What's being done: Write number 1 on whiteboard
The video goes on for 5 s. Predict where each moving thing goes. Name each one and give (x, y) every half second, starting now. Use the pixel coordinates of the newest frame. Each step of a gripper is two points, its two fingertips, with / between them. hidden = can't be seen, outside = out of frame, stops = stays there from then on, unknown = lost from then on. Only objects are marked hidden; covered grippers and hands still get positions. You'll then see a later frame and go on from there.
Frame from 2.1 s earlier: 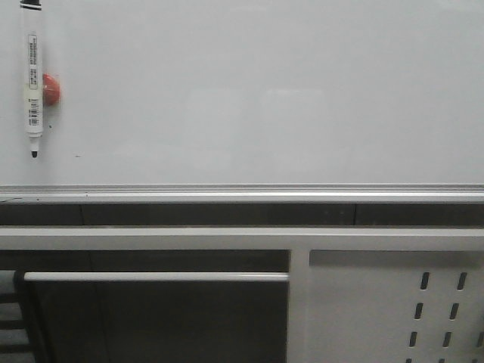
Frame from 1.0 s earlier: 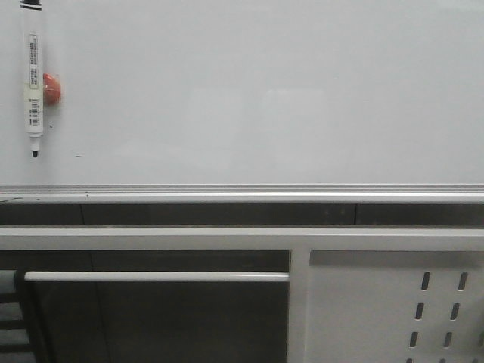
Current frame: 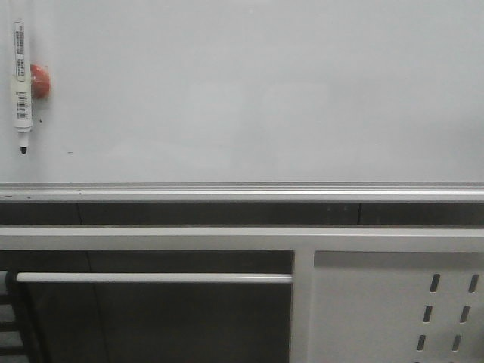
white marker with red magnet: (25, 70) (27, 69) (28, 69) (29, 69) (28, 69) (25, 69) (24, 69) (21, 76) (59, 42) (150, 42) (173, 32)
robot's left gripper: outside outside outside/(1, 71) outside/(35, 87) (18, 113)/(54, 109) (39, 117)/(66, 114) (46, 113)/(67, 110) (44, 118)/(53, 116) (83, 83)/(92, 83) (161, 100)/(168, 105) (184, 98)/(189, 108)

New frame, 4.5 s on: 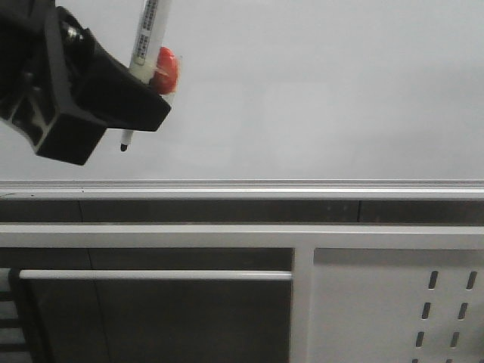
white marker with red magnet: (150, 42) (173, 32) (196, 23) (180, 19) (160, 32) (164, 20) (168, 9) (172, 0) (176, 0) (180, 0) (173, 4)
robot's left gripper: (161, 100)/(168, 105) (184, 98)/(189, 108) (196, 77)/(200, 87) (179, 76)/(182, 87) (164, 92)/(166, 103) (161, 93)/(163, 105) (173, 65)/(175, 77) (177, 56)/(180, 67) (196, 49)/(198, 61) (196, 48)/(198, 60) (174, 51)/(176, 63)

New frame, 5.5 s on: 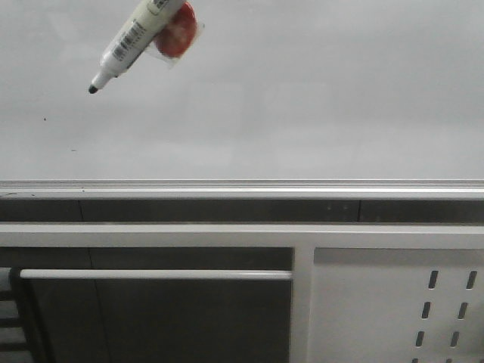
white marker with red magnet: (161, 9) hidden (352, 0) hidden hidden (288, 0) (294, 0) (296, 0) (298, 39) (299, 91) hidden
robot's right gripper: outside outside outside outside outside outside outside outside (356, 2)/outside (339, 83)/(347, 73) (318, 66)/(327, 54)

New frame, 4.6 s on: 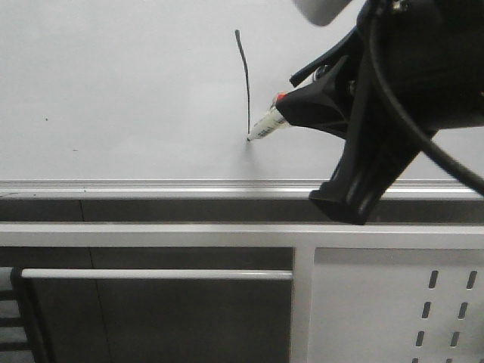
white marker with red magnet: (299, 101) hidden hidden hidden (69, 6) (53, 3) (40, 0) (48, 0) (60, 10) (65, 16) (61, 15)
robot's left gripper: outside outside outside outside (3, 60)/outside (35, 103)/(29, 144) (46, 104)/(44, 125) (36, 80)/(31, 104) (21, 61)/(14, 81) (22, 60)/(15, 80) (29, 95)/(23, 119)
robot's right gripper: (336, 94)/(344, 84) (321, 29)/(331, 18) outside outside outside outside outside outside outside outside outside

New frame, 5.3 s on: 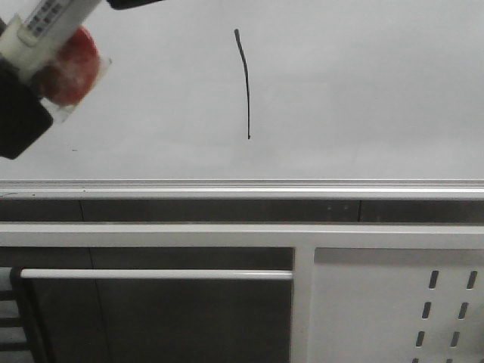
white marker with red magnet: (58, 13) (58, 11) (61, 12) (72, 8) (88, 1) (86, 0) (64, 0) (118, 4) (127, 23) (132, 38) (134, 43)
robot's left gripper: (46, 87)/(43, 110) (31, 62)/(25, 82) (30, 67)/(27, 77) (30, 69)/(26, 78) (66, 14)/(66, 19) outside outside (131, 31)/(140, 29) (136, 62)/(146, 60) (143, 81)/(152, 80) (141, 82)/(150, 81)

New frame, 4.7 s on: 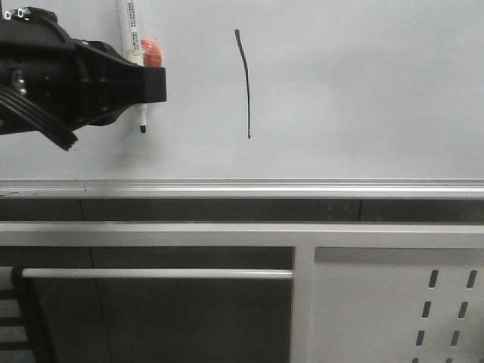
robot's left gripper: (141, 82)/(150, 81) (141, 82)/(150, 81) (136, 83)/(151, 81) (128, 83)/(156, 79) (123, 74)/(168, 65) outside outside stops

